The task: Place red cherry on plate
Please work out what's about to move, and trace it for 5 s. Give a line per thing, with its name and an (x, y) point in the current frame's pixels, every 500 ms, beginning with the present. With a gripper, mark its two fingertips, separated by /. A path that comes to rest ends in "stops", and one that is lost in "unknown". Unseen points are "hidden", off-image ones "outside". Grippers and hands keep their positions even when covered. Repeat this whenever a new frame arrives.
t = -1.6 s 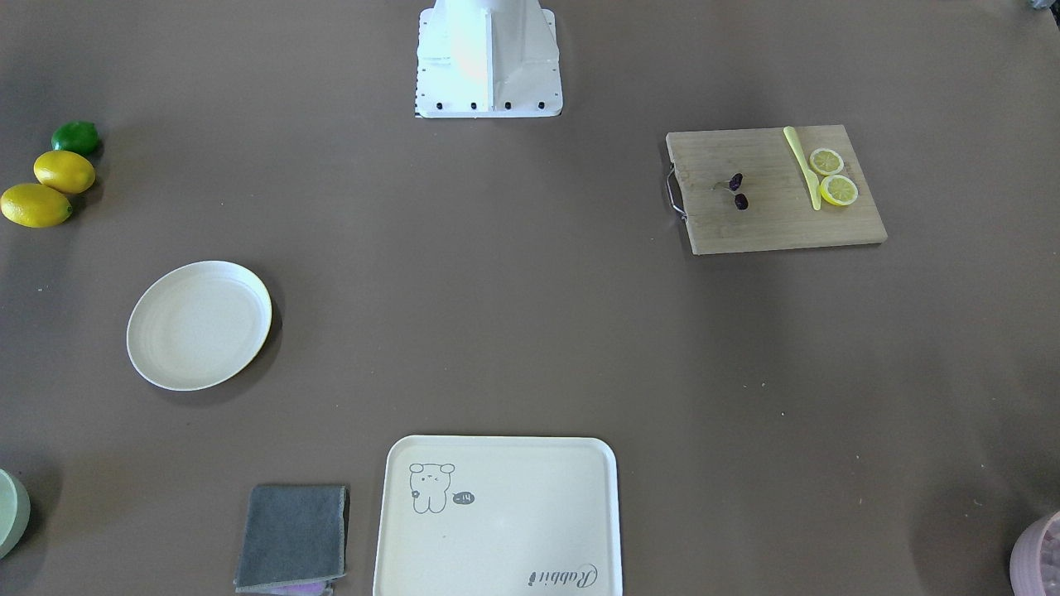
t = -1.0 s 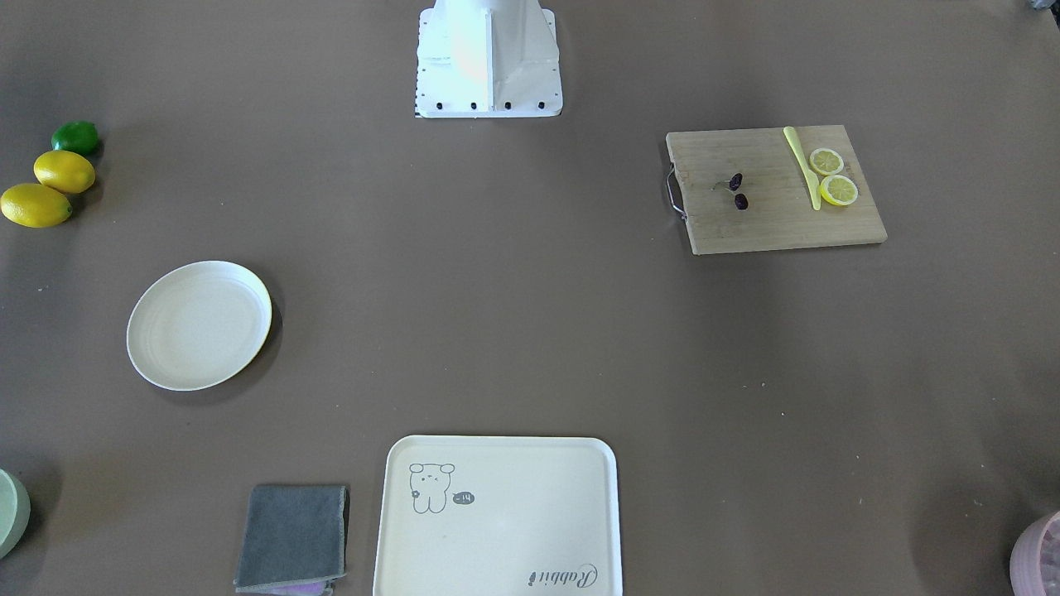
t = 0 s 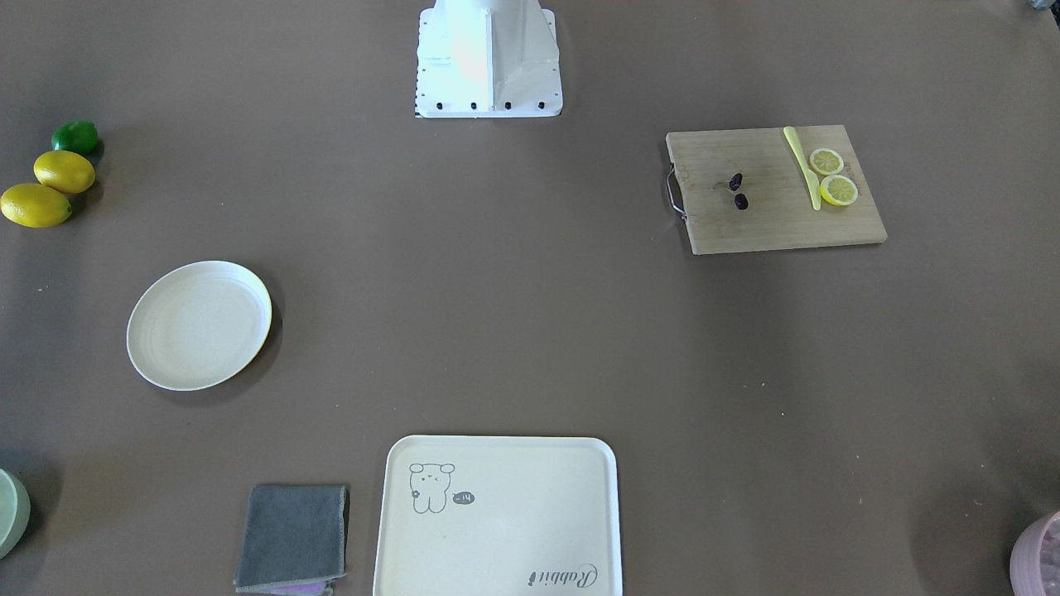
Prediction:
round white plate: (199, 324) (199, 324) (199, 324) (208, 324) (226, 323) (284, 320) (407, 312) (503, 270) (537, 257) stops
robot's left gripper: outside outside outside outside outside outside outside outside outside outside (1049, 220)/(998, 200)
robot's right gripper: outside outside (125, 304)/(63, 313) (150, 316)/(105, 318) (153, 322)/(139, 322) (198, 323)/(195, 323) (342, 309)/(340, 309) (465, 255)/(462, 255) (480, 249)/(474, 249) (490, 252)/(454, 253) (417, 271)/(352, 272)

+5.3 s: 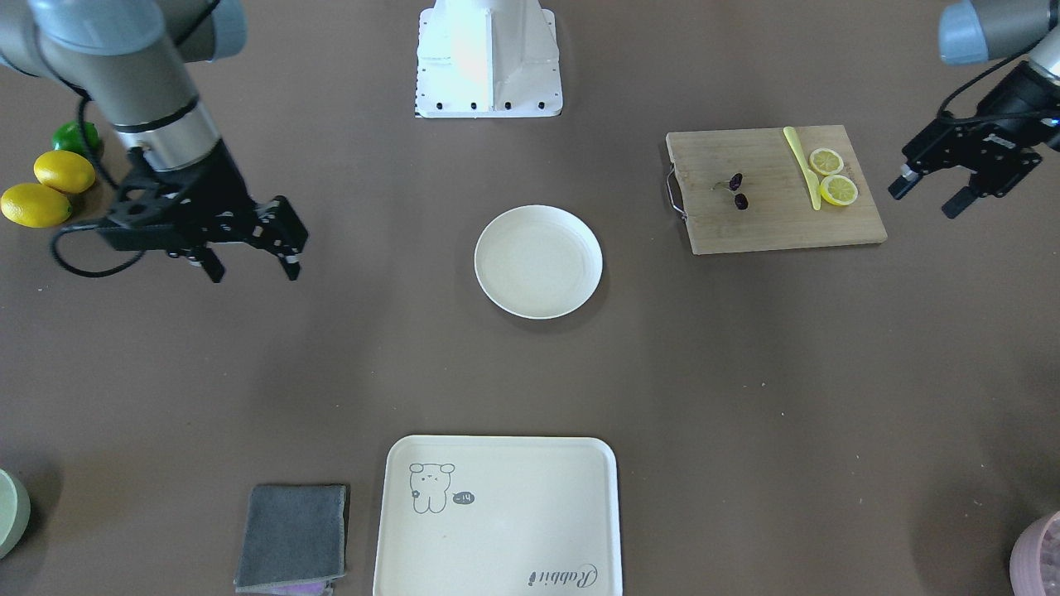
pair of dark red cherries: (737, 192) (737, 192) (737, 192) (737, 192) (737, 192) (737, 192) (737, 193) (682, 209) (608, 229) (583, 243) (567, 257)
robot's left gripper: (946, 214)/(896, 196) (842, 191)/(793, 176) (783, 183)/(744, 172) (758, 180)/(736, 173) (748, 179)/(729, 173) (747, 181)/(731, 176) (739, 179)/(737, 178) (708, 178)/(706, 177) (618, 205)/(616, 204) (559, 237)/(555, 236) (581, 243)/(535, 230)
robot's right gripper: (296, 276)/(223, 279) (107, 268)/(22, 275) (42, 260)/outside (34, 260)/outside (33, 260)/outside (32, 260)/outside (30, 261)/outside (23, 260)/outside (9, 258)/outside (7, 258)/outside (1, 255)/outside

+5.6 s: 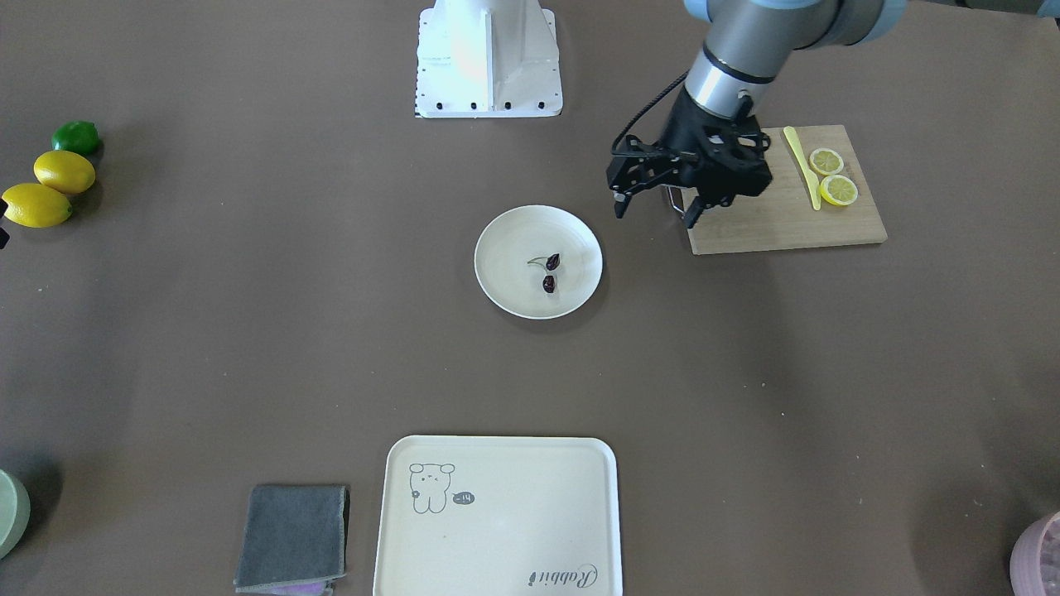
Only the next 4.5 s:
robot's left gripper: (684, 224)/(621, 214) (961, 231)/(884, 221) outside outside outside stops

